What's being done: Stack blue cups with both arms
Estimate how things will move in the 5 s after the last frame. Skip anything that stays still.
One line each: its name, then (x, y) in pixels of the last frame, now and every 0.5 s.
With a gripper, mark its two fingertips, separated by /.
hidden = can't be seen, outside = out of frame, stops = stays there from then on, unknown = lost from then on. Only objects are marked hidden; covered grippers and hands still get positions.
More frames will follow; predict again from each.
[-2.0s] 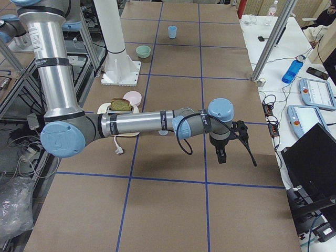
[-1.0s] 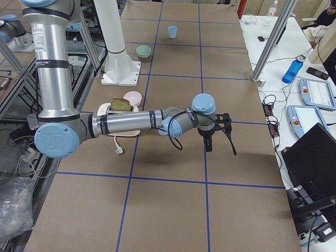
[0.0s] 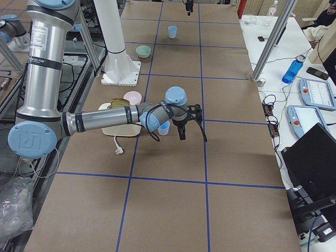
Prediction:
light blue cup: (172, 32) (172, 32) (172, 32) (172, 32) (172, 32) (172, 32) (174, 32) (176, 33) (178, 34) (181, 36) (184, 38)
robot's left gripper: (191, 13)/(189, 16) (188, 18)/(186, 22) (183, 21)/(180, 24) (180, 24)/(176, 27) (178, 26)/(174, 29) (177, 27)/(174, 30) (175, 29)/(174, 30) (174, 31)/(174, 31) (178, 31)/(178, 32) (184, 33)/(184, 33) (185, 36)/(185, 36)
robot's right gripper: (181, 123)/(183, 137) (181, 121)/(183, 136) (181, 121)/(183, 136) (181, 121)/(183, 136) (181, 121)/(183, 136) (181, 121)/(183, 136) (181, 121)/(183, 135) (180, 120)/(182, 135) (180, 120)/(181, 134) (177, 119)/(178, 132) (170, 121)/(171, 135)

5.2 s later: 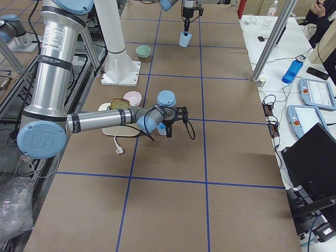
light blue cup: (185, 39) (185, 40) (186, 40) (186, 45) (184, 56) (182, 67) (181, 68) (180, 70) stops
light blue cup: (163, 128) (163, 128) (163, 127) (165, 125) (180, 113) (198, 98) (201, 91) (204, 85) (206, 78) (200, 65) (195, 61)
robot's left gripper: (185, 37)/(185, 37) (186, 37)/(186, 37) (186, 38)/(186, 38) (187, 42)/(187, 42) (183, 52)/(183, 53) (182, 64)/(182, 64) (181, 67)/(181, 67) (180, 68)/(180, 69) (185, 57)/(185, 61) (196, 29)/(194, 32) (201, 14)/(199, 17)
robot's right gripper: (168, 122)/(169, 136) (165, 123)/(167, 136) (164, 130)/(165, 134) (165, 129)/(165, 130) (180, 117)/(180, 118) (199, 102)/(199, 103) (205, 96)/(205, 96) (206, 95)/(206, 96) (208, 82)/(208, 83) (201, 67)/(201, 67) (188, 60)/(188, 60)

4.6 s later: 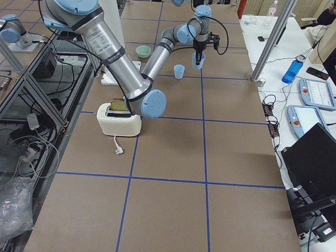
light blue cup: (198, 61) (193, 61) (189, 60) (184, 60) (183, 61) (182, 61) (181, 62) (180, 66) (180, 70) stops
robot's left gripper: (198, 24)/(196, 26) (201, 11)/(199, 14) (200, 5)/(198, 8) stops
robot's right gripper: (197, 64)/(197, 64) (186, 60)/(186, 60) (183, 62)/(183, 63) (184, 64)/(184, 64) (183, 64)/(183, 64) (181, 65)/(181, 65) (181, 65)/(181, 66) (181, 65)/(180, 65) (180, 63)/(180, 66) (182, 58)/(182, 66) (202, 58)/(202, 69)

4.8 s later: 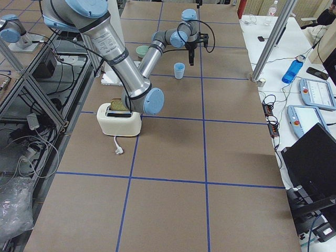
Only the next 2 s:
robot's left gripper: (200, 6)/(198, 9) (202, 3)/(199, 6) outside outside outside
robot's right gripper: (192, 56)/(192, 66) (212, 70)/(214, 82) (220, 107)/(224, 121) (217, 132)/(221, 149) (215, 147)/(219, 165)

